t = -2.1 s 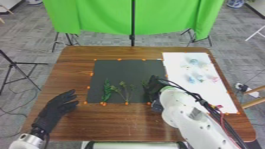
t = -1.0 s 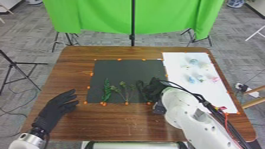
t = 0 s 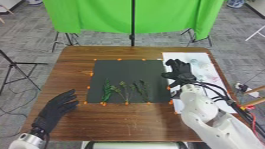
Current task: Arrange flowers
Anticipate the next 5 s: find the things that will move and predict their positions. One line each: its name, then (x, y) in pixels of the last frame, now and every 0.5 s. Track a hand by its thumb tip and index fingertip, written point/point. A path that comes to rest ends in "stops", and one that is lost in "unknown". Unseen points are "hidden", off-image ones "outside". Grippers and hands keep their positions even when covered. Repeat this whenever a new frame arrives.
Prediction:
left hand: (75, 108)/(78, 102) (75, 108)/(78, 102) (74, 107)/(78, 101) (71, 102)/(74, 96) (68, 95)/(72, 90) (70, 90)/(73, 84) (73, 88)/(76, 83) (74, 89)/(77, 84) (76, 88)/(79, 83) (77, 87)/(80, 82) (74, 89)/(78, 84)
right hand: (162, 75)/(166, 63) (186, 81)/(189, 70) (187, 83)/(189, 77) (175, 81)/(176, 77) (140, 76)/(140, 71) (112, 77)/(110, 72) (97, 87)/(94, 82) (92, 90)/(89, 86) (89, 90)/(86, 85) (88, 92)/(85, 84) (87, 93)/(83, 83)

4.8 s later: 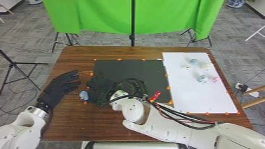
blue flower: (84, 96) (84, 96) hidden (84, 95) hidden hidden hidden hidden (94, 92) stops
left hand: (77, 87)/(81, 82) (69, 91)/(73, 86) (67, 96)/(70, 90) (69, 95)/(72, 89) (70, 95)/(73, 90) (70, 96)/(73, 90) (67, 95)/(70, 89) (65, 94)/(67, 88) (63, 93)/(65, 87) stops
right hand: (89, 94)/(87, 84) (85, 92)/(78, 82) (72, 102)/(72, 94) (77, 101)/(76, 96) (84, 100)/(81, 96) (86, 100)/(83, 95) (117, 83)/(116, 75) (148, 66)/(149, 54) (178, 62)/(179, 48) (200, 76)/(200, 64) (201, 82)/(201, 71)

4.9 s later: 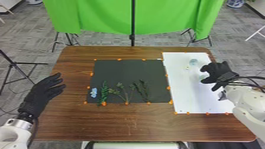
pale blue-white flower: (202, 79) (203, 81) (190, 77) (154, 66) (113, 65) (99, 70) (103, 74) (103, 74) (103, 75) stops
left hand: (62, 91)/(65, 86) (62, 92)/(66, 86) (63, 93)/(66, 87) (65, 94)/(68, 88) (69, 92)/(72, 87) (71, 91)/(75, 85) (73, 91)/(76, 85) (75, 89)/(78, 84) (76, 89)/(79, 83) (76, 88)/(79, 83) (74, 90)/(77, 84)
right hand: (201, 82)/(201, 70) (201, 83)/(201, 75) (190, 78)/(189, 73) (156, 68)/(153, 62) (115, 67)/(110, 61) (99, 71)/(94, 64) (102, 74)/(96, 68) (102, 74)/(97, 68) (102, 75)/(96, 69) (102, 76)/(96, 69) (99, 71)/(92, 62)

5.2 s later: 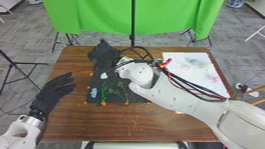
pink flower: (215, 79) hidden hidden (215, 79) (215, 79) (215, 80) (202, 74) (176, 74) (147, 77) (119, 80) (114, 81)
right hand: (96, 68)/(89, 58) (139, 46)/(136, 33) (173, 61)/(173, 49) (208, 77)/(209, 65) (216, 81)/(218, 72) (215, 82)/(217, 76) (203, 77)/(204, 71) (177, 77)/(177, 71) (148, 78)/(147, 72) (120, 80)/(117, 74) (116, 77)/(112, 70)

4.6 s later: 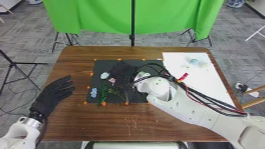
small cream flower: (187, 67) (187, 67) (187, 67) hidden (187, 67) (187, 67) (187, 67) (165, 63) (137, 75) (125, 82) (125, 85)
right hand: (114, 80)/(111, 74) (116, 76)/(113, 69) (118, 73)/(114, 64) (152, 61)/(150, 46) (181, 66)/(181, 54) (186, 70)/(187, 62) (186, 70)/(187, 65) (167, 66)/(166, 60) (138, 77)/(136, 71) (127, 83)/(124, 77) (127, 84)/(124, 76)

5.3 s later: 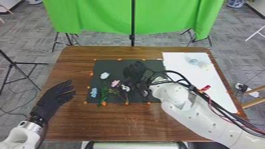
large cream flower: (206, 67) (206, 67) (206, 67) (190, 66) (174, 66) (162, 67) (152, 71) (143, 74) (139, 76) stops
right hand: (127, 83)/(124, 74) (138, 70)/(134, 53) (198, 67)/(200, 50) (186, 66)/(187, 54) (175, 66)/(175, 59) (164, 68)/(163, 62) (154, 72)/(153, 65) (145, 76)/(142, 68) (152, 71)/(149, 60) (181, 62)/(179, 49) (189, 67)/(188, 57)

